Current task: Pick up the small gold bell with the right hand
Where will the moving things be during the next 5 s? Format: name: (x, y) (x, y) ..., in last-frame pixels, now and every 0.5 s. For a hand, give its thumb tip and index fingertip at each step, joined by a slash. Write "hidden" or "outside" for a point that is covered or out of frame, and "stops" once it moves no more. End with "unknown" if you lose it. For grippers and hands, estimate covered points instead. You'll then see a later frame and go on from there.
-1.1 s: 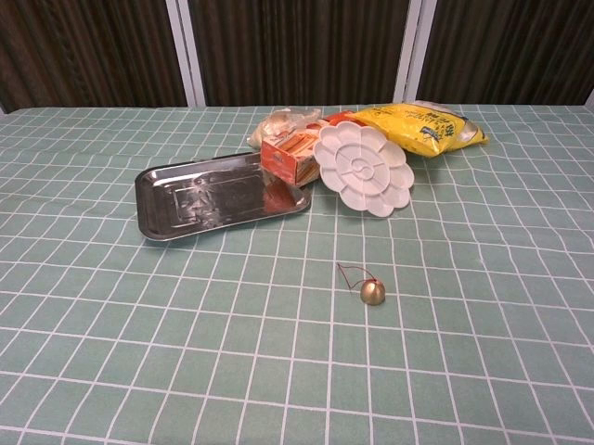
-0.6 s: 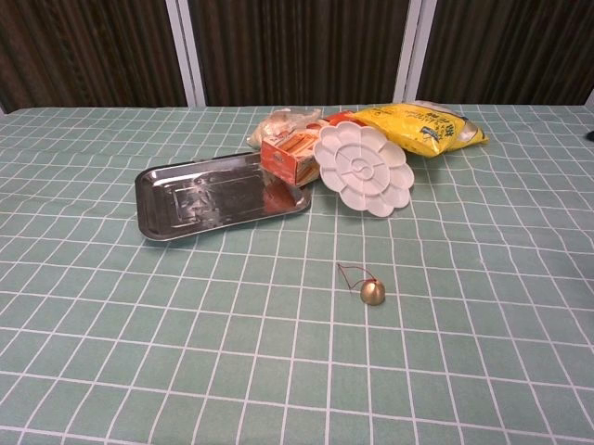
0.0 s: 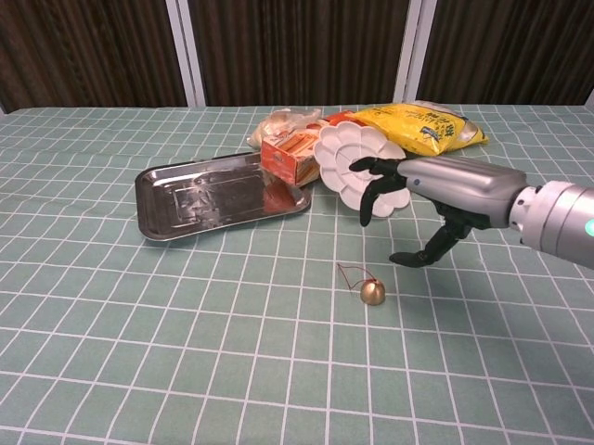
small gold bell with red string: (372, 292) (372, 292) (372, 292) (371, 292) (381, 276) (399, 250) (407, 239) (385, 262) (389, 286) (380, 289) (380, 289)
silver robot hand with black fingers: (391, 258)/(365, 224) (386, 283)/(368, 258) (378, 283)/(369, 269) (374, 285)/(371, 275) (381, 268)/(382, 261) (397, 241)/(398, 235) (404, 231)/(405, 225) (394, 254)/(394, 248) (390, 276)/(390, 271) (450, 246)/(417, 198) outside

